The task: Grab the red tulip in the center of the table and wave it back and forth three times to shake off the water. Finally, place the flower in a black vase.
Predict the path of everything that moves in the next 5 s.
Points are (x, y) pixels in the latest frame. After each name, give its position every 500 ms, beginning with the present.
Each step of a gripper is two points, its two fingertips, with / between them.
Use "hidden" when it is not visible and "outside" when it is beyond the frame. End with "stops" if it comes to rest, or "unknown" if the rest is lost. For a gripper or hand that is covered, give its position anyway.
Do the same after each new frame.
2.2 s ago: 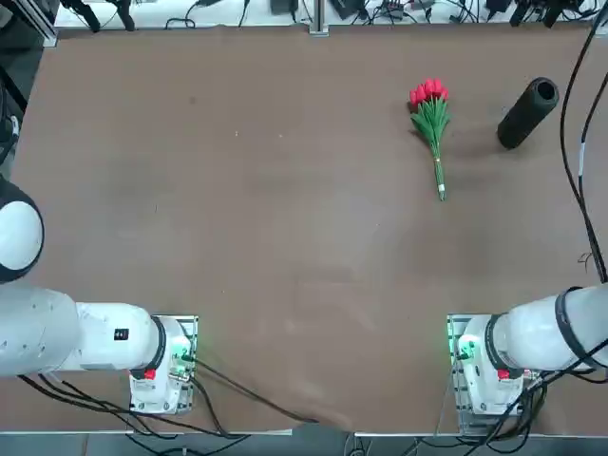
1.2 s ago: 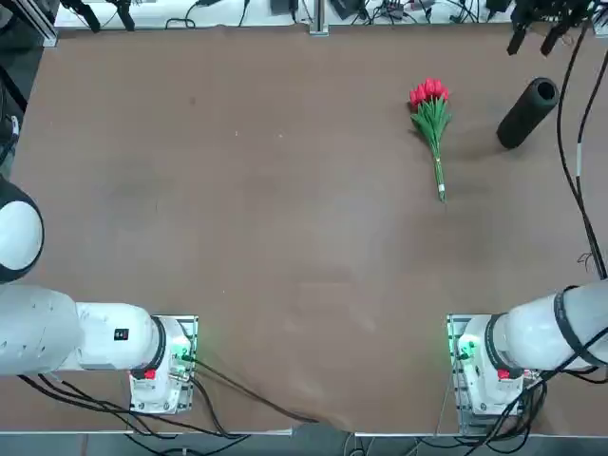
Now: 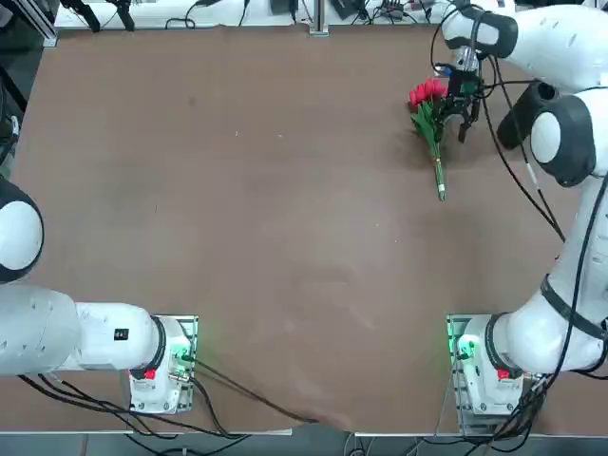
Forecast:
red tulip bouquet: (432, 126) (432, 126) (432, 126) (433, 126) (436, 124) (467, 84) (522, 28) (570, 9) (577, 5) (498, 8) (509, 9)
right gripper: (436, 140)/(461, 142) (427, 143)/(450, 145) (426, 148)/(447, 150) (430, 149)/(443, 150) (434, 147)/(442, 148) (461, 111)/(467, 112) (512, 47)/(520, 49) outside outside outside (506, 9)/(514, 11)

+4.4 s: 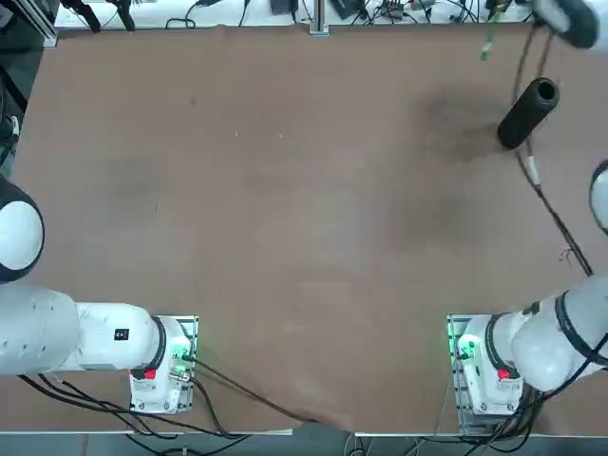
red tulip bouquet: (496, 8) (506, 9) (558, 8) (566, 8) (498, 15) (503, 16) (544, 11) (558, 11) (474, 17) (509, 15) (588, 13)
right gripper: outside (506, 9)/(514, 11) (506, 9)/(514, 11) outside outside (495, 22)/(505, 25) (530, 13)/(540, 16) outside (468, 21)/(478, 24) (502, 22)/(511, 25) outside

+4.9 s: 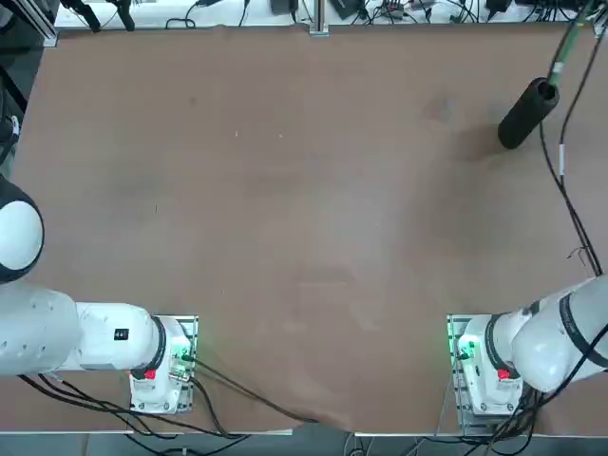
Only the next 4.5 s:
red tulip bouquet: (585, 11) (595, 17) (591, 32) (579, 44) (572, 49) (587, 63) (587, 83) (567, 76) stops
right gripper: outside outside (579, 41)/(586, 46) (565, 53)/(573, 58) (554, 62)/(561, 66) (564, 66)/(577, 73) (535, 48)/(557, 69) (493, 56)/(522, 70) (495, 49)/(528, 57) (516, 22)/(550, 26)

